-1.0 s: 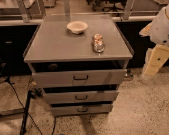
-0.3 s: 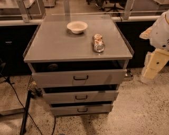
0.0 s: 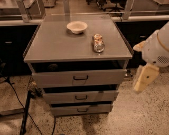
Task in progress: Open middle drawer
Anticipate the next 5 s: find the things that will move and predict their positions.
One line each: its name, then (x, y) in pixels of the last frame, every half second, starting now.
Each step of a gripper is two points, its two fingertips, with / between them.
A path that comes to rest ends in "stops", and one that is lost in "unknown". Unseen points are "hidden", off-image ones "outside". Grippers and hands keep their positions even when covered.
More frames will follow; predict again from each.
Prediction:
robot gripper: (133, 49)/(136, 92) (122, 69)/(120, 111) (113, 86)/(109, 124) (113, 86)/(110, 125) (112, 87)/(109, 125) (112, 86)/(109, 120) (110, 87)/(108, 119) (107, 90)/(105, 119) (106, 91)/(104, 119) (106, 90)/(103, 117) (103, 89)/(101, 115)

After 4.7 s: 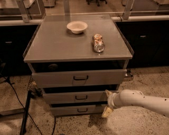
gray drawer with black handle: (81, 96) (81, 96) (81, 96) (81, 96) (81, 96) (81, 96) (81, 97) (81, 98) (81, 100) (81, 102) (81, 102)
robot gripper: (106, 90)/(103, 117) (102, 88)/(100, 114) (99, 87)/(98, 112) (97, 86)/(97, 111) (97, 86)/(97, 111) (97, 86)/(97, 112) (98, 88)/(98, 113) (98, 91)/(100, 115) (98, 95)/(103, 119) (98, 98)/(105, 122) (98, 99)/(106, 122)

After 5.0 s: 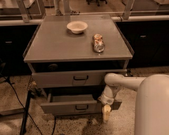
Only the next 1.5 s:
gray drawer with black handle: (81, 102) (81, 104) (81, 105) (81, 106)
robot gripper: (98, 99)/(106, 122) (99, 101)/(107, 123) (100, 103)/(109, 124) (101, 105)/(111, 125)

